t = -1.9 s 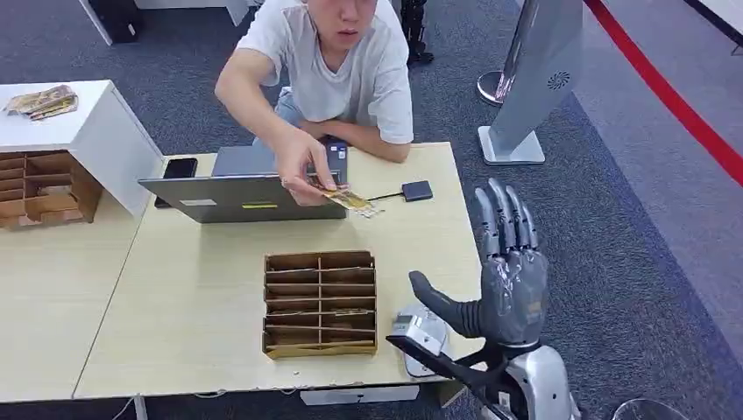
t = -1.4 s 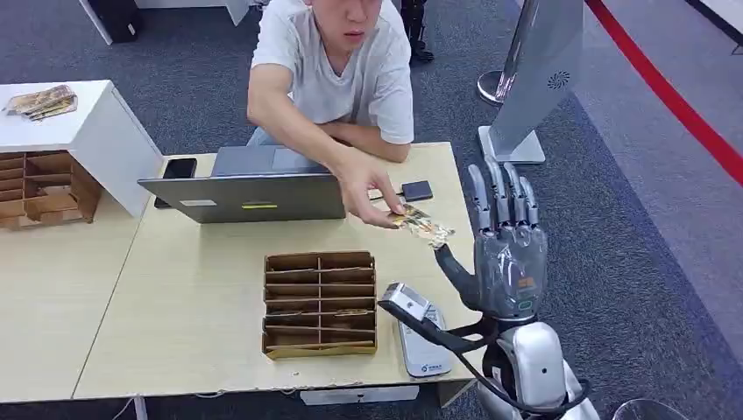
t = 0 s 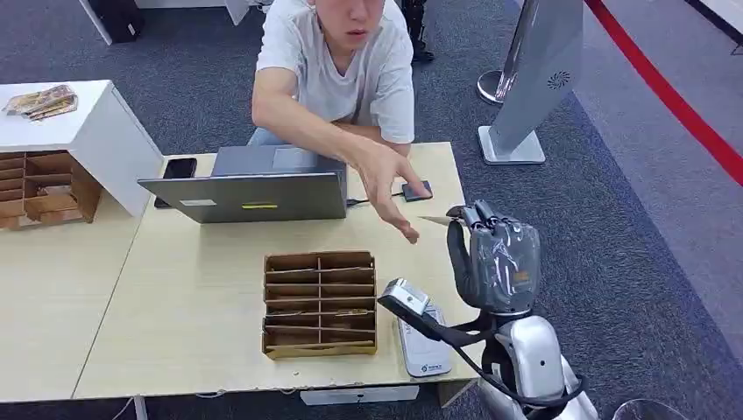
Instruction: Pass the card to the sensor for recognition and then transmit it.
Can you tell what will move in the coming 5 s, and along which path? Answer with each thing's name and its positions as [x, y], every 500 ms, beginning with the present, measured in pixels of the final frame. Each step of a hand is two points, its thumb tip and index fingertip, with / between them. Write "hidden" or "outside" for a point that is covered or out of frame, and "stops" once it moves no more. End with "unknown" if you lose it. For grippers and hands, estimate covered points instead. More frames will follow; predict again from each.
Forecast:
gold printed card: [446, 222] [425, 243] [405, 265] [394, 290] [395, 303] [396, 314] [403, 324] [412, 330] [417, 334] [423, 336] [427, 337]
grey robot hand: [454, 224]/[450, 213] [437, 245]/[432, 233] [419, 266]/[414, 252] [407, 291]/[404, 275] [408, 303]/[404, 285] [408, 312]/[405, 295] [413, 321]/[410, 302] [421, 326]/[418, 306] [425, 329]/[421, 310] [429, 331]/[425, 313] [432, 333]/[428, 314]
human hand on the left: [414, 239]/[428, 195] [312, 191]/[315, 170] [210, 143]/[201, 145] [197, 173]/[159, 173] [193, 173]/[157, 176] [190, 167]/[160, 174] [183, 162]/[160, 172] [171, 157]/[160, 169] [179, 155]/[160, 164] [181, 155]/[160, 166] [189, 163]/[160, 170]

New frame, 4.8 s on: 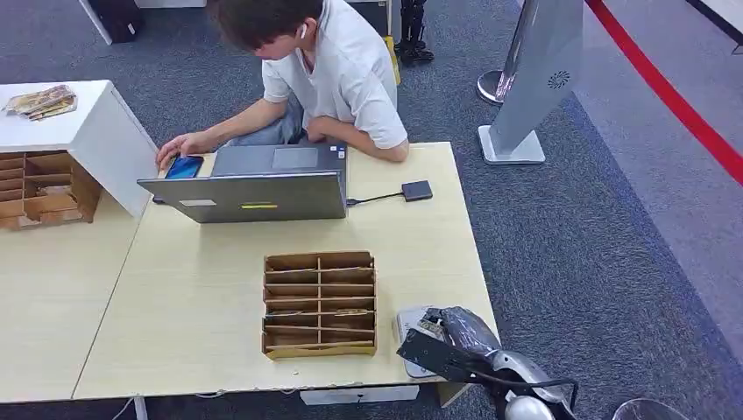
gold printed card: [427, 336] [427, 338] [425, 335] [425, 328] [427, 317] [428, 310] [428, 308] [428, 307] [427, 307] [431, 287] [436, 260]
grey robot hand: [432, 333]/[427, 314] [432, 333]/[428, 313] [433, 328]/[430, 311] [433, 325]/[431, 309] [434, 315]/[431, 299] [436, 307]/[433, 291] [437, 305]/[434, 290] [437, 304]/[434, 289] [437, 304]/[433, 289] [441, 286]/[439, 271] [447, 260]/[447, 245]
human hand on the left: [182, 155]/[160, 167] [199, 174]/[160, 175] [199, 174]/[160, 176] [197, 168]/[160, 173] [188, 160]/[160, 168] [179, 152]/[160, 163] [182, 156]/[159, 165] [188, 164]/[158, 169] [194, 171]/[157, 173] [225, 170]/[193, 161] [274, 166]/[253, 139]

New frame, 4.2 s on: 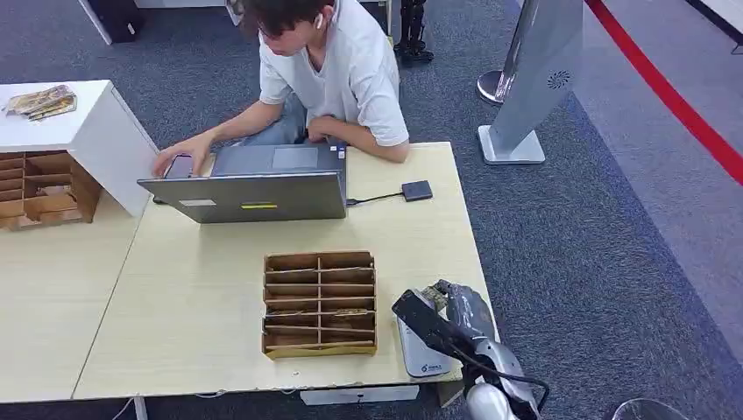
gold printed card: [428, 304] [433, 276] [438, 248] [439, 223] [424, 207] [415, 192] [389, 179] [262, 108] [251, 104] [269, 117] [280, 124]
grey robot hand: [438, 302]/[434, 287] [443, 276]/[442, 261] [449, 249]/[450, 235] [451, 225]/[453, 211] [436, 210]/[442, 195] [429, 203]/[443, 177] [432, 227]/[450, 142] [433, 262]/[449, 184] [443, 288]/[452, 210] [456, 311]/[455, 231] [471, 326]/[467, 238]
human hand on the left: [195, 173]/[157, 174] [244, 168]/[217, 152] [294, 164]/[277, 130] [345, 168]/[343, 119] [397, 202]/[421, 153] [402, 211]/[437, 177] [382, 204]/[403, 161] [278, 123]/[251, 101] [239, 128]/[200, 118] [215, 155]/[174, 153] [196, 173]/[158, 175]
human hand on the right: [311, 125]/[311, 139] outside outside outside outside outside outside [301, 124]/[300, 138] [295, 123]/[295, 135] [287, 122]/[289, 131] [281, 121]/[286, 129]

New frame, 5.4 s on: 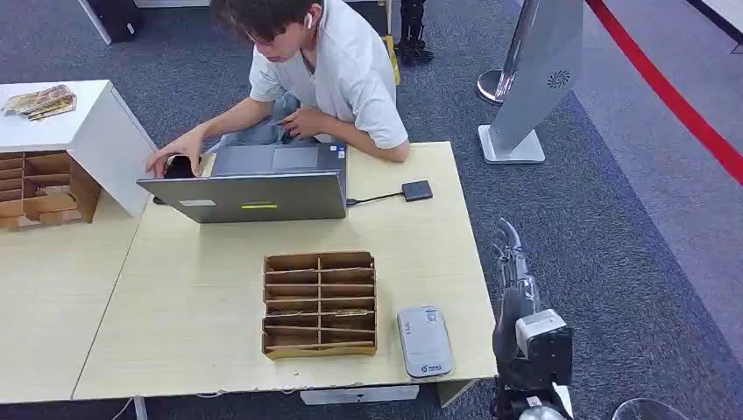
grey robot hand: [500, 327]/[500, 220] [554, 309]/[539, 225] [521, 262]/[498, 193] [497, 265]/[472, 198] [503, 310]/[485, 223] [449, 330]/[464, 242] [402, 342]/[435, 257] [384, 330]/[382, 255] [370, 338]/[360, 264] [359, 350]/[345, 276] [363, 355]/[346, 281]
human hand on the left: [196, 173]/[157, 175] [181, 157]/[157, 167] [173, 158]/[157, 169] [179, 154]/[159, 171] [186, 160]/[161, 173] [175, 156]/[161, 168] [169, 152]/[162, 162] [180, 152]/[165, 158] [170, 150]/[162, 161] [180, 151]/[165, 158] [169, 150]/[166, 165]

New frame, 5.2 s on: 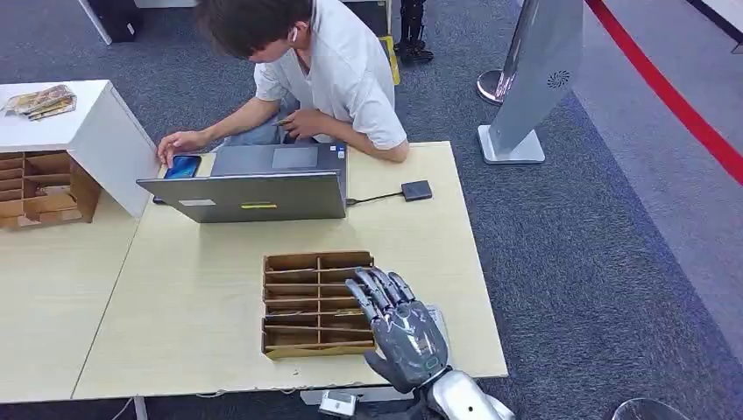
grey robot hand: [368, 356]/[348, 282] [379, 355]/[360, 287] [379, 338]/[371, 311] [376, 338]/[371, 312] [374, 340]/[363, 297] [368, 337]/[356, 291] [366, 337]/[354, 291] [366, 339]/[353, 292] [364, 342]/[351, 295] [360, 344]/[347, 295] [359, 345]/[345, 295]
human hand on the left: [169, 151]/[168, 167] [171, 151]/[175, 164] [169, 151]/[172, 165] [170, 151]/[169, 164] [173, 157]/[174, 174] [167, 151]/[162, 165] [216, 131]/[212, 146] [265, 116]/[263, 130] [284, 115]/[280, 127] stops

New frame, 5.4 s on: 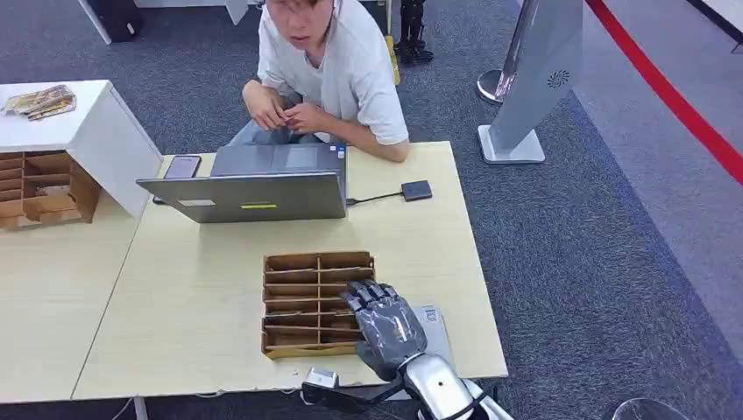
gold printed card: [352, 313] [352, 313] [352, 313] [352, 313] [354, 315] [358, 305] [363, 280] [372, 249] [385, 202] [388, 179] [389, 169]
grey robot hand: [359, 346]/[344, 296] [360, 345]/[346, 298] [361, 340]/[350, 296] [361, 335]/[353, 295] [360, 327]/[354, 301] [364, 310]/[359, 294] [375, 282]/[367, 268] [388, 253]/[379, 241] [401, 208]/[391, 194] [402, 184]/[395, 167] [402, 173]/[396, 154]
human hand on the left: [284, 115]/[280, 128] [283, 118]/[279, 131] [283, 119]/[279, 132] [282, 119]/[279, 132] [283, 119]/[278, 130] [282, 116]/[277, 126] [280, 109]/[277, 120] [300, 104]/[290, 119] [339, 134]/[353, 174] [365, 157]/[378, 184] [378, 169]/[387, 181]

